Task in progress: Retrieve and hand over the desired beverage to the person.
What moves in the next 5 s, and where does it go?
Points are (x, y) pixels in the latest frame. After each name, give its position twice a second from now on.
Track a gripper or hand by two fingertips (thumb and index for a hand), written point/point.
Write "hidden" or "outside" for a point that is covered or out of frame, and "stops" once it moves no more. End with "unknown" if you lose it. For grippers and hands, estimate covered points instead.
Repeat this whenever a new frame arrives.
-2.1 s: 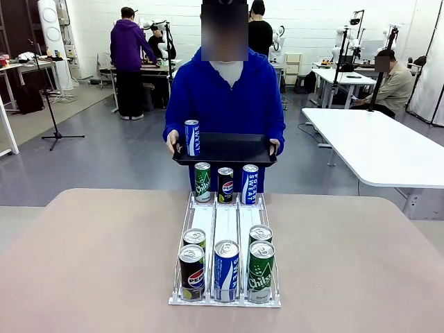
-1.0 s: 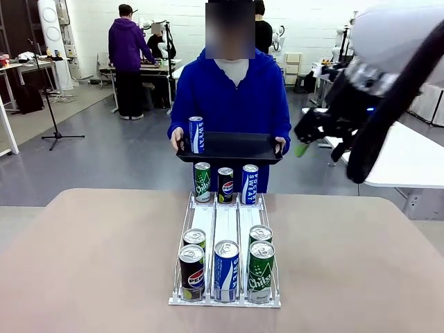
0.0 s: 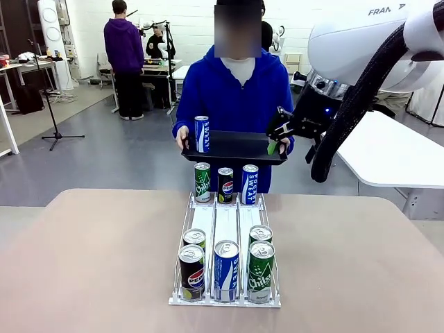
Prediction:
green Chilsung cider can: (261, 272) (261, 272) (261, 272) (261, 272) (261, 272) (261, 272) (262, 272) (263, 263) (262, 242) (268, 164) (270, 137)
green Chilsung cider can: (259, 254) (259, 254) (259, 254) (259, 254) (259, 254) (259, 254) (259, 254) (260, 258) (260, 267) (261, 272) (261, 272)
black tray: (234, 148) (235, 147) (235, 147) (236, 147) (236, 147) (237, 147) (237, 147) (237, 147) (237, 146) (239, 141) (238, 137)
blue Pocari Sweat can: (202, 134) (202, 134) (202, 133) (203, 133) (204, 133) (204, 133) (204, 133) (204, 133) (204, 132) (208, 127) (204, 122)
hand on the left: (183, 139)/(182, 149) (183, 138)/(183, 149) (184, 138)/(183, 148) (184, 137)/(184, 148) (185, 137)/(184, 148) (185, 137)/(185, 148) (185, 137)/(185, 148) (185, 137)/(185, 148) (186, 135)/(185, 146) (192, 129)/(188, 141) (185, 126)/(184, 136)
hand on the right: (282, 139)/(281, 153) outside outside outside outside outside outside outside outside outside (291, 128)/(293, 144)
robot's right gripper: (307, 162)/(271, 153) (290, 203)/(251, 195) (289, 234)/(247, 229) (288, 246)/(247, 246) (286, 250)/(246, 249) (286, 254)/(246, 254) (270, 258)/(262, 259) (278, 258)/(253, 258) (279, 221)/(251, 221) (290, 141)/(256, 138) (292, 117)/(262, 113)

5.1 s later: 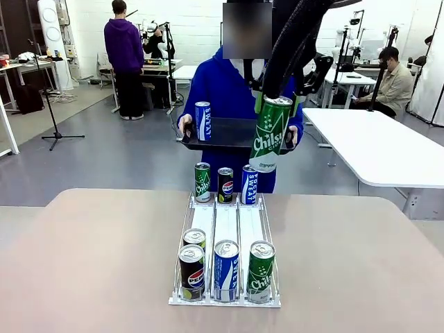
green Chilsung cider can: (270, 134) (266, 132) (265, 132) (265, 132) (265, 132) (263, 128) (261, 136) (257, 145) (251, 155) (247, 160) (246, 161)
black tray: (237, 136) (226, 146) (225, 171) (225, 177) (225, 176) (225, 177) (227, 176) (227, 176) (226, 176) stops
blue Pocari Sweat can: (203, 121) (185, 128) (178, 153) (176, 160) (176, 158) (177, 158) (179, 157) (179, 157) (178, 157) (177, 159) (177, 161)
hand on the left: (182, 126)/(183, 135) (159, 137)/(166, 144) (151, 159)/(158, 173) (150, 164)/(157, 180) stops
hand on the right: (291, 128)/(293, 144) (291, 138)/(287, 154) (299, 160)/(291, 177) (300, 165)/(293, 182) (300, 165)/(292, 182) (301, 166)/(293, 183) (302, 164)/(295, 183) (302, 164)/(294, 182) (301, 165)/(294, 182) (299, 166)/(291, 185) (298, 166)/(290, 185)
robot's right gripper: (289, 115)/(259, 112) (284, 114)/(255, 110) (283, 114)/(255, 110) (284, 114)/(255, 110) (284, 114)/(255, 110) (281, 113)/(254, 109) (276, 117)/(253, 115) (263, 135)/(243, 134) (260, 145)/(240, 144) (265, 142)/(236, 141) (267, 137)/(234, 136)

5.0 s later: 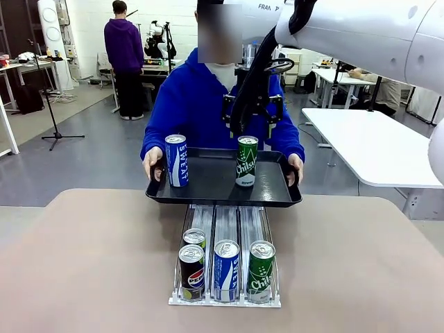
green Chilsung cider can: (246, 161) (246, 139) (252, 126) (288, 120) (316, 114) (333, 116) (345, 122) (359, 128) (372, 133) (378, 136) (378, 136)
black tray: (224, 178) (225, 155) (233, 141) (266, 135) (299, 130) (324, 131) (344, 139) (363, 144) (377, 148) (385, 151) (385, 151)
blue Pocari Sweat can: (177, 161) (180, 138) (193, 123) (240, 123) (288, 122) (332, 125) (358, 132) (379, 139) (393, 146) (402, 149) (402, 149)
hand on the left: (151, 164)/(157, 180) (155, 142)/(162, 157) (170, 128)/(173, 141) (220, 129)/(225, 144) (272, 131)/(280, 145) (321, 135)/(332, 147) (352, 144)/(360, 155) (376, 153)/(381, 162) (395, 161)/(399, 168) (405, 164)/(409, 171) (406, 164)/(410, 171)
hand on the right: (298, 166)/(290, 185) (295, 144)/(289, 162) (292, 132)/(288, 147) (307, 119)/(310, 131) (325, 116)/(330, 122) (329, 115)/(329, 121) (333, 121)/(334, 126) (343, 127)/(348, 132) (355, 131)/(360, 136) (359, 134)/(364, 138) (359, 133)/(364, 138)
robot's right gripper: (267, 137)/(234, 136) (307, 117)/(266, 115) (357, 174)/(317, 177) (356, 175)/(316, 177) (373, 153)/(335, 152) (443, 146)/(428, 138) outside stops

